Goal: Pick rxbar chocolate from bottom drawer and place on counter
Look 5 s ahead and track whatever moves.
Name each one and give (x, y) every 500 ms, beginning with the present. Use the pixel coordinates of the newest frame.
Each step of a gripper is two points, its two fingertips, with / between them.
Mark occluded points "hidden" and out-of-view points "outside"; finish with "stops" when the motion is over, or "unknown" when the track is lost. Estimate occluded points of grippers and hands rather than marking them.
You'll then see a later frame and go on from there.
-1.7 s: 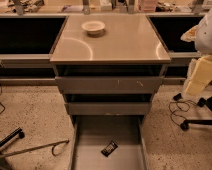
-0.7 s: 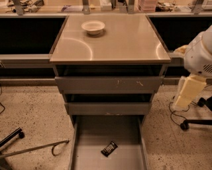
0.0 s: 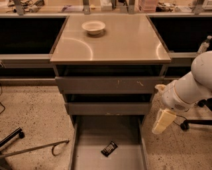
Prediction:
robot gripper: (155, 87)/(155, 132) (155, 88)/(155, 133) (146, 95)/(145, 136) (136, 103)/(135, 140) (133, 108)/(132, 143) (130, 113)/(129, 145) (124, 118)/(124, 149) (118, 123)/(121, 153) (116, 126)/(119, 157) (112, 130)/(115, 158) (109, 133)/(112, 159)

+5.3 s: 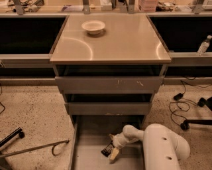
black rxbar chocolate bar: (109, 149) (109, 149) (109, 149) (109, 148) (109, 147) (109, 146) (111, 147) (113, 145) (116, 137) (116, 135) (117, 124)
robot gripper: (109, 134)/(111, 160) (108, 135)/(110, 161) (108, 136)/(110, 162) (107, 137)/(108, 159) (107, 138)/(107, 155) (107, 140)/(106, 153) (106, 142)/(107, 152) (108, 141)/(109, 150) (110, 134)/(112, 144) (110, 132)/(112, 142) (110, 120)/(112, 131)

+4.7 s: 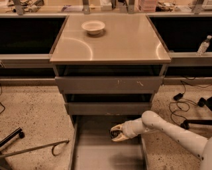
black rxbar chocolate bar: (117, 133) (117, 120) (115, 112) (116, 110) (114, 97) (111, 77) (105, 56) (101, 42) (99, 36) (100, 26) (116, 16)
robot gripper: (111, 129)/(113, 140) (110, 115)/(112, 127) (108, 108)/(112, 120) (108, 106)/(112, 118) (107, 92)/(113, 106) (104, 71)/(111, 86) (99, 48)/(107, 66) (95, 32)/(103, 52) (92, 27)/(100, 46) (92, 18)/(101, 36) (108, 8)/(114, 25)

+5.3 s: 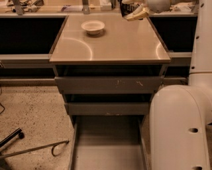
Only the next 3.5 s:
black rxbar chocolate bar: (131, 10) (130, 26) (126, 32) (122, 32) (121, 36) (121, 42) (121, 47) (121, 47)
robot gripper: (123, 2)/(126, 19) (122, 17)/(125, 32) (119, 23)/(121, 37) (115, 24)/(117, 38) (114, 29)/(116, 42) (113, 35)/(116, 47) (113, 41)/(114, 52) (113, 41)/(114, 52)

